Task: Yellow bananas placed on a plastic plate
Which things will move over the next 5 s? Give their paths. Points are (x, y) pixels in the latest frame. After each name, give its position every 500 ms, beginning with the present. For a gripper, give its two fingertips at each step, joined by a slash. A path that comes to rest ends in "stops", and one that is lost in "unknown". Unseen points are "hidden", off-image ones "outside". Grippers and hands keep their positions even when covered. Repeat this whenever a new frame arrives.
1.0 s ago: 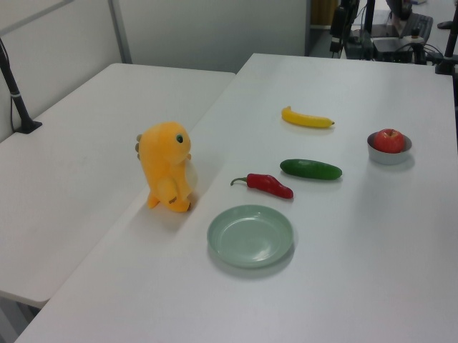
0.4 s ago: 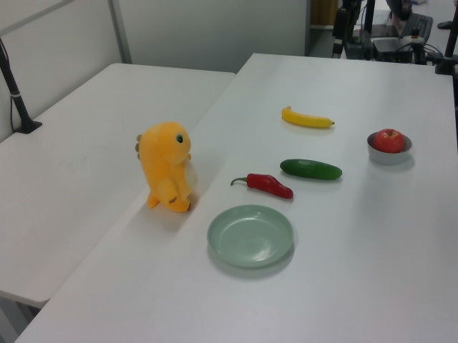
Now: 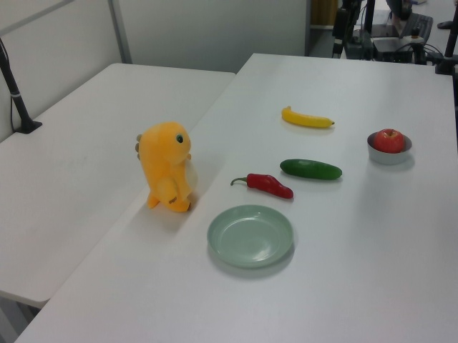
yellow banana: (306, 120) (306, 120) (306, 120) (306, 120) (306, 120) (307, 119) (308, 118) (309, 115) (308, 109) (305, 92) (302, 95)
gripper: (346, 41)/(337, 54) (346, 43)/(337, 55) (332, 47)/(321, 60) (314, 66)/(301, 79) (311, 87)/(299, 101) (310, 105)/(299, 119) (310, 114)/(302, 125) (307, 118)/(303, 122) (303, 109)/(299, 113) (301, 92)/(298, 96) (300, 96)/(298, 100)

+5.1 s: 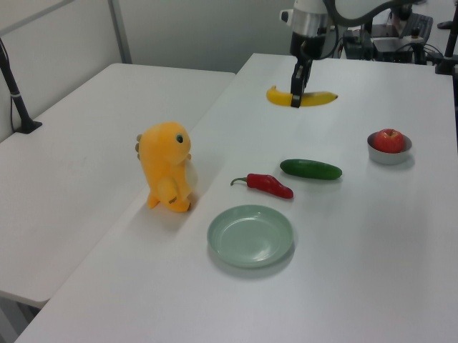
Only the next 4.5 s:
yellow banana: (301, 99) (294, 134) (271, 186) (261, 219) (257, 227) stops
gripper: (296, 104)/(294, 108) (290, 138)/(289, 143) (268, 192)/(267, 198) (259, 224)/(258, 231) (256, 224)/(254, 239) (257, 216)/(254, 239) (257, 195)/(254, 217) (301, 112)/(291, 130) (348, 51)/(332, 64) (351, 53)/(340, 66)

